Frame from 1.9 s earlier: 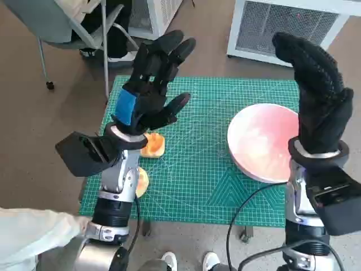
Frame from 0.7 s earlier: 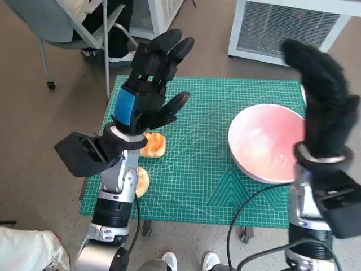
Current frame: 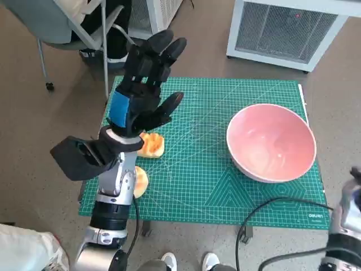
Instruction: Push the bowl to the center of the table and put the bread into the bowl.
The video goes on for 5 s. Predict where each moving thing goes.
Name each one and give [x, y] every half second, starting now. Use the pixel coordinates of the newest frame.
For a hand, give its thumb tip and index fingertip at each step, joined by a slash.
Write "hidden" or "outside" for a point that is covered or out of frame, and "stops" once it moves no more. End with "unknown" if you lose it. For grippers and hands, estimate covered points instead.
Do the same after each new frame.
pink bowl: [272, 143] [272, 143] [272, 143] [264, 140] [256, 136] [243, 132] [225, 132] [220, 132] stops
hand on the left: [182, 94]/[184, 40] [178, 90]/[181, 38] [172, 90]/[175, 38] [166, 92]/[168, 40] [159, 94]/[162, 41] [154, 96]/[155, 43] [148, 96]/[147, 46] [143, 101]/[143, 57] [139, 116]/[148, 73] [136, 131]/[152, 89] [137, 139]/[154, 102]
hand on the right: outside outside [360, 130]/[344, 130] [341, 123]/[323, 123] [323, 116]/[302, 115] [304, 108]/[281, 107] [287, 100]/[264, 100] [287, 98]/[260, 93] [319, 98]/[264, 66] [351, 98]/[268, 38] [354, 102]/[268, 36]

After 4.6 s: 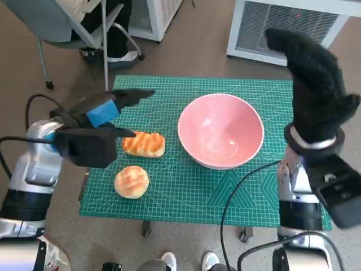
long ridged bread: [143, 145] [143, 145] [143, 145] [143, 143] [145, 136] [147, 129] [170, 116] [197, 101] [217, 103] [223, 124] [219, 132]
hand on the left: [135, 134]/[153, 92] [137, 140]/[154, 105] [139, 146]/[155, 117] [141, 149]/[155, 126] [142, 142]/[155, 118] [143, 136]/[156, 110] [164, 126]/[182, 99] [190, 117]/[214, 86] [209, 120]/[237, 88] [212, 138]/[240, 107] [195, 135]/[228, 93]
hand on the right: [357, 98]/[269, 33] [353, 103]/[268, 37] [349, 107]/[268, 42] [346, 111]/[267, 45] [346, 112]/[268, 47] [346, 113]/[268, 48] [345, 114]/[268, 48] [344, 114]/[267, 49] [347, 115]/[268, 49] [352, 118]/[271, 50] [355, 120]/[274, 50]

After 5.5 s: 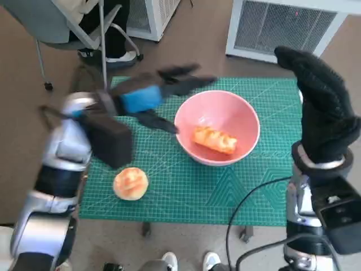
round bread bun: [131, 182] [131, 182] [131, 182] [131, 182] [131, 182] [133, 180] [133, 176] [134, 136] [157, 102] [206, 85] [226, 101]
hand on the left: [177, 131]/[216, 79] [130, 144]/[166, 95] [107, 177]/[141, 133] [108, 197]/[143, 157] [119, 200]/[148, 163] [129, 196]/[152, 161] [127, 190]/[150, 165] [127, 153]/[151, 122] [149, 122]/[176, 86] [197, 105]/[229, 72] [217, 117]/[248, 92]
hand on the right: [359, 121]/[278, 50] [356, 120]/[274, 51] [357, 120]/[272, 52] [349, 119]/[266, 54] [346, 119]/[264, 55] [346, 119]/[265, 55] [345, 119]/[264, 56] [343, 118]/[264, 56] [340, 117]/[262, 56] [337, 115]/[261, 55] [343, 114]/[265, 51]

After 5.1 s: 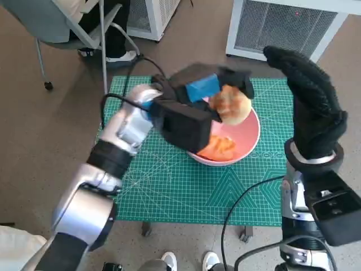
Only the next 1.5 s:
round bread bun: [230, 104] [228, 129] [227, 122] [219, 123]
hand on the left: [221, 120]/[252, 96] [218, 132]/[253, 99] [221, 113]/[247, 60] [210, 88]/[215, 19]
hand on the right: [345, 114]/[266, 50] [356, 116]/[275, 50] [360, 117]/[281, 47] [360, 109]/[290, 38]

